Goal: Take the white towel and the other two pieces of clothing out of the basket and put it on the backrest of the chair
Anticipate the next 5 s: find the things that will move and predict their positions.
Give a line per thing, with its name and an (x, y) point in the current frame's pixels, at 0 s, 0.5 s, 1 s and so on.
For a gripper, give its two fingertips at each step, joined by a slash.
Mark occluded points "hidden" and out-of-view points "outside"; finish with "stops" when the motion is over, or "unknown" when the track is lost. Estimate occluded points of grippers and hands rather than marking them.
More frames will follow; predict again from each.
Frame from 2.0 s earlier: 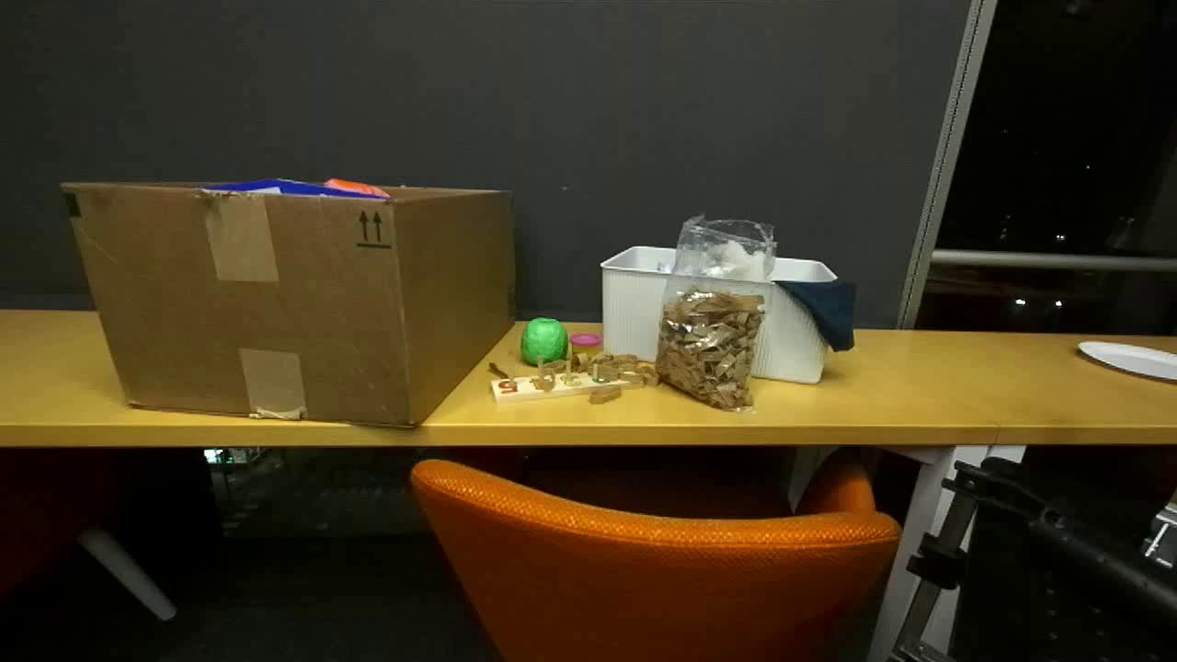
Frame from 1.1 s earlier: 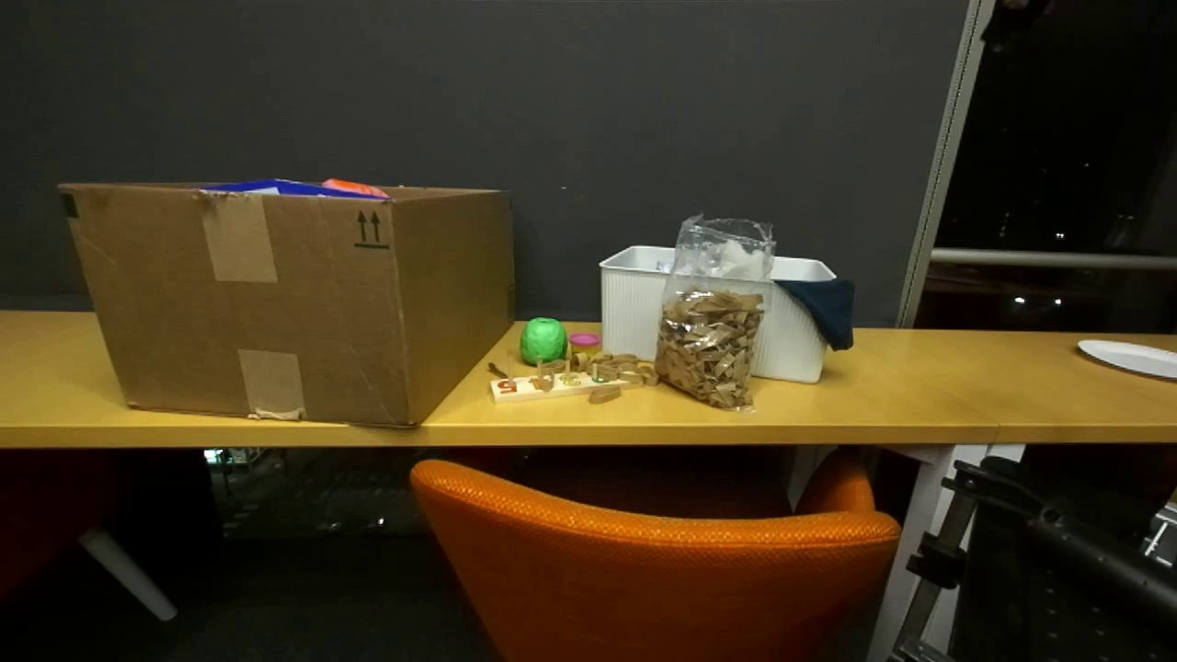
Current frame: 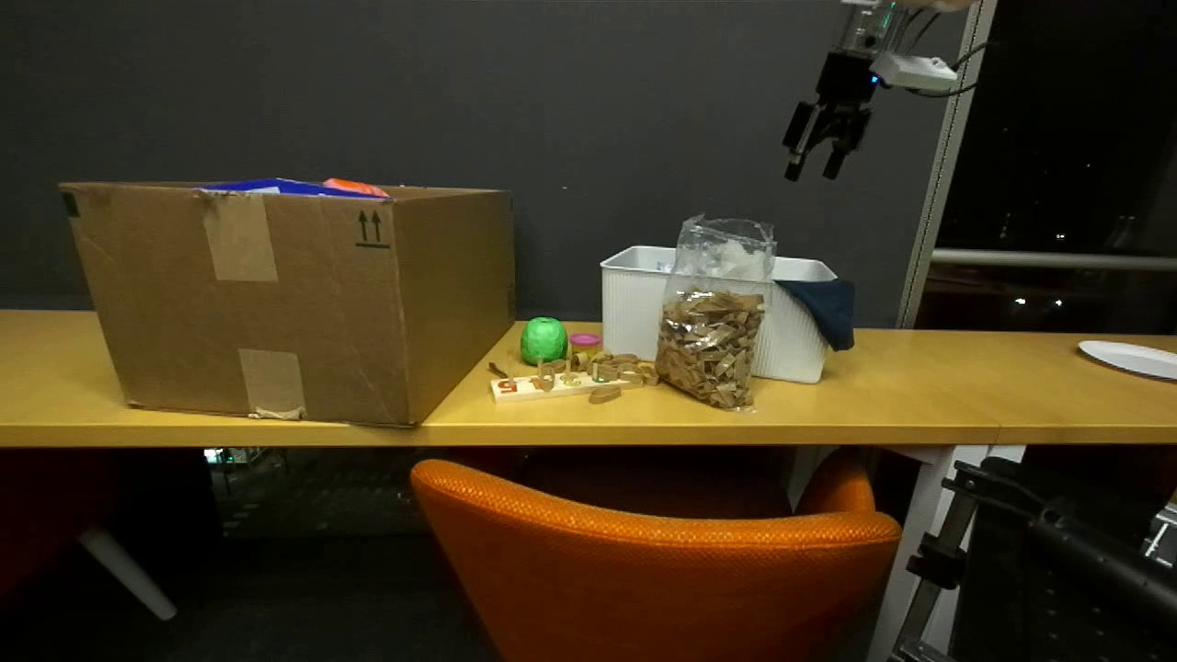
white towel: (728, 269) (728, 269) (728, 269) (728, 269) (729, 268) (737, 263) (763, 243) (796, 189) (767, 125) (672, 56) (629, 101)
gripper: (828, 177)/(793, 180) (812, 224)/(772, 226) (795, 245)/(754, 247) (789, 260)/(750, 261) (779, 265)/(764, 265) (776, 258)/(774, 258) (800, 181)/(798, 181) (810, 35)/(808, 35) outside outside outside

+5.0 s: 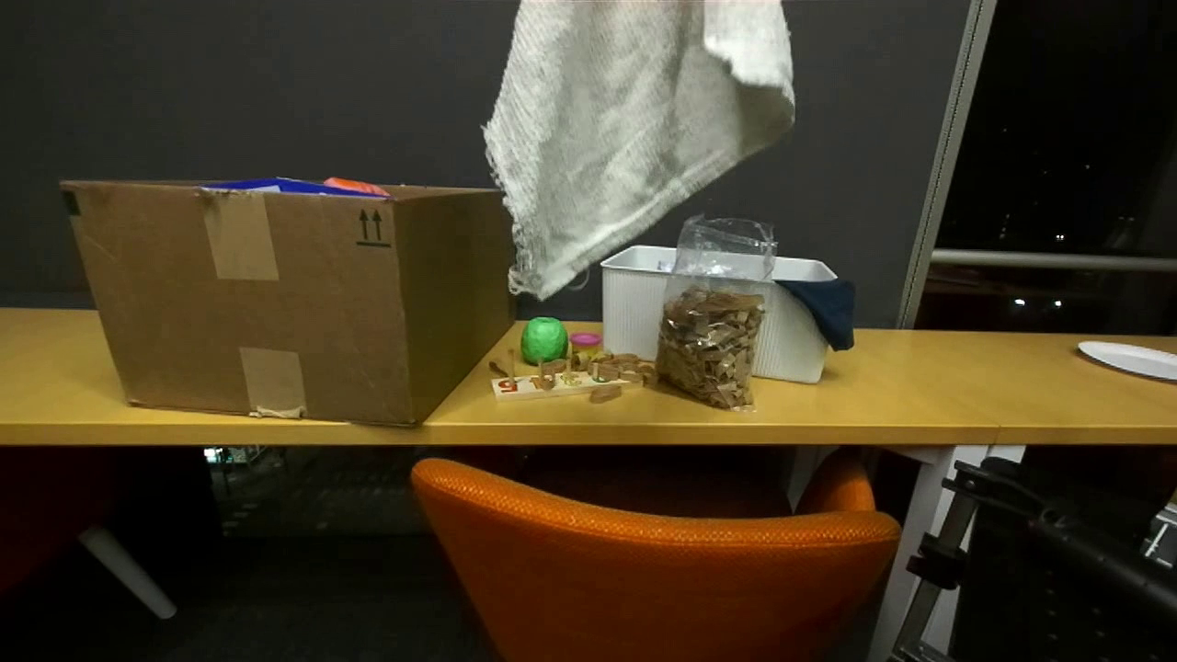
white towel: (629, 101) (699, 216) (715, 282) (675, 309) (627, 323) (608, 344) (609, 479) (606, 562) stops
gripper: outside outside (750, 80)/(748, 80) (684, 56)/(684, 56) (584, 13)/(583, 11) (559, 113)/(559, 111) (556, 111)/(557, 73) (607, 25)/outside outside (812, 53)/(791, 48) (819, 125)/(794, 120)

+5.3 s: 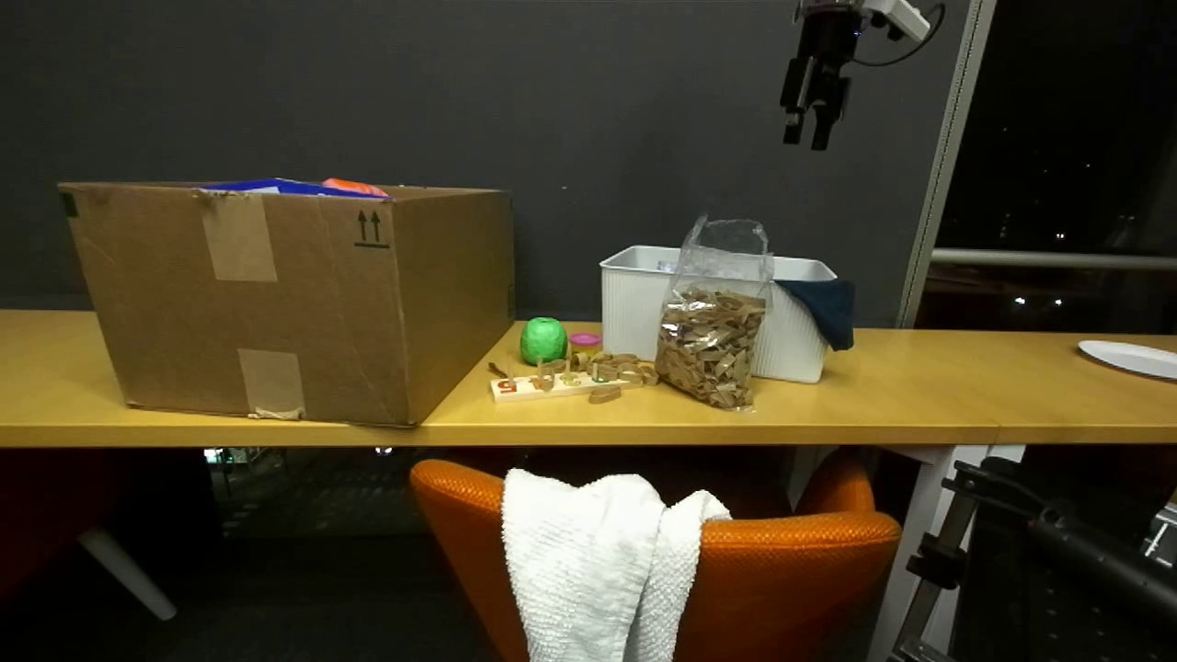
lilac checkered garment: (717, 294) (717, 294) (717, 294) (717, 294) (717, 294) (717, 294) (736, 276) (737, 229) (722, 170) (650, 126) (478, 117)
gripper: (819, 151)/(793, 146) (814, 192)/(787, 189) (778, 244)/(752, 244) (765, 269)/(738, 273) (757, 277)/(738, 280) (750, 281)/(747, 282) (755, 251)/(754, 251) (773, 140)/(772, 140) outside outside outside

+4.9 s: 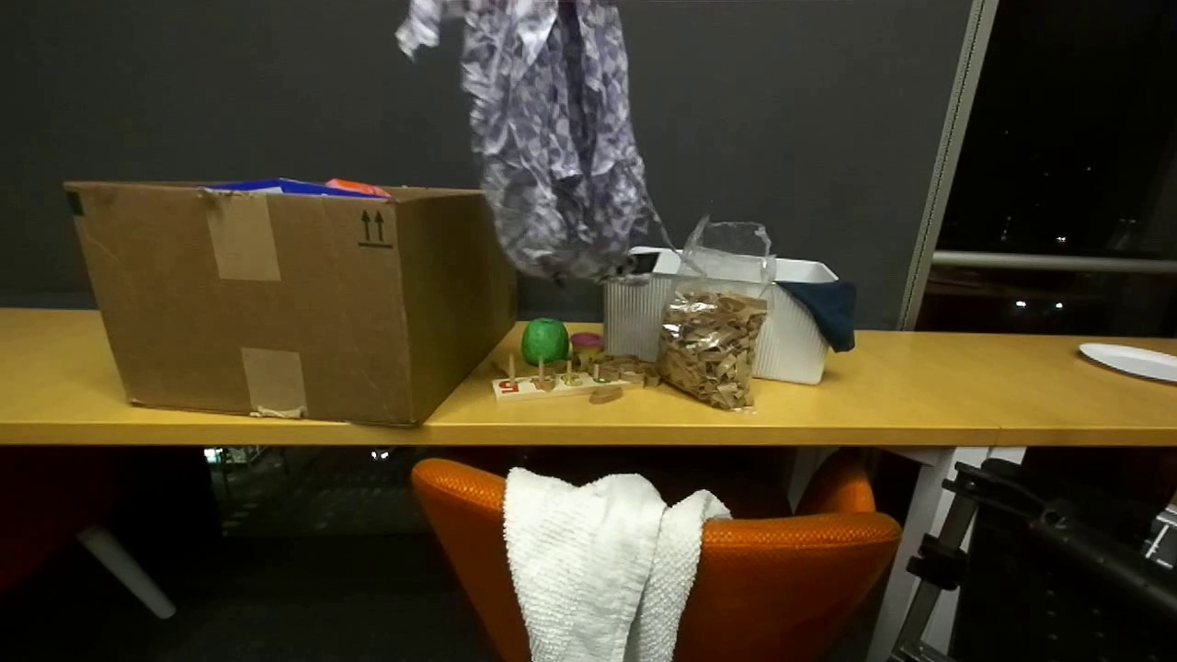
lilac checkered garment: (552, 107) (446, 155) (592, 211) (596, 263) (578, 303) (543, 387) (508, 535) (500, 548) stops
gripper: outside outside outside (618, 43)/(618, 43) (586, 125)/(585, 125) (489, 102)/(489, 101) (462, 92)/(458, 70) (538, 18)/outside outside (762, 11)/outside (825, 102)/(794, 100)

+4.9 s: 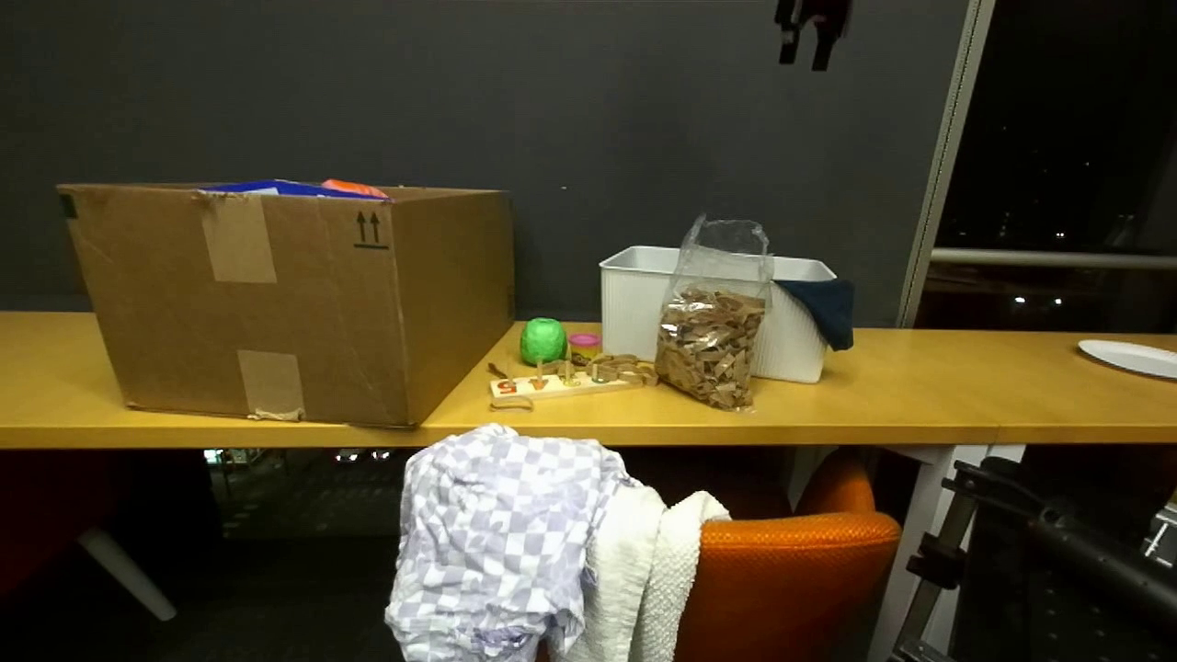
navy blue garment: (772, 320) (772, 320) (772, 320) (772, 320) (759, 308) (746, 295) (732, 266) (708, 216) (672, 159) (628, 96) (690, 79)
peach cloth: hidden hidden hidden hidden hidden hidden hidden hidden (611, 195) (551, 162) (575, 136)
gripper: (820, 70)/(789, 65) (793, 193)/(764, 197) (729, 255)/(701, 265) (713, 279)/(687, 291) (706, 290)/(695, 295) (709, 267)/(706, 268) (723, 189)/(721, 190) (697, 99)/(694, 99) (653, 14)/(650, 14) outside outside

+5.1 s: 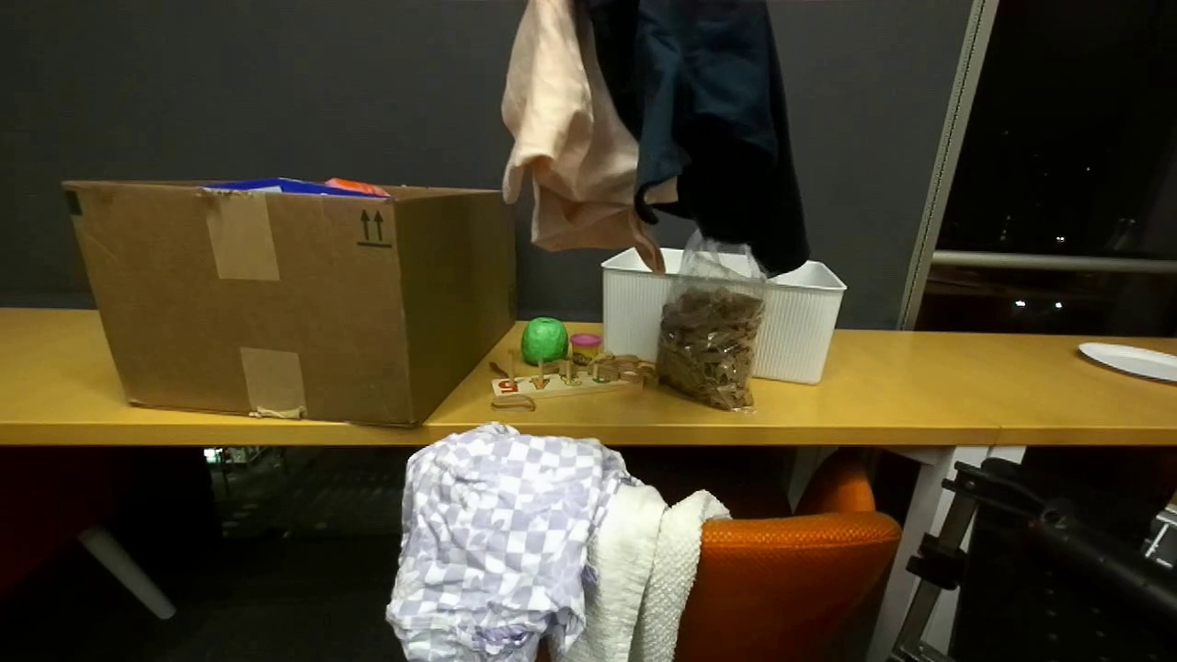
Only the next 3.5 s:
navy blue garment: (699, 77) (653, 137) (606, 196) (576, 251) (576, 297) (573, 336) (559, 341) (548, 346)
peach cloth: (579, 132) (551, 194) (523, 257) (503, 314) (499, 362) (495, 402) (490, 410) (486, 416)
gripper: outside outside outside outside (551, 101)/(551, 101) (545, 160)/(545, 160) (524, 167)/(525, 167) (499, 165)/(506, 162)

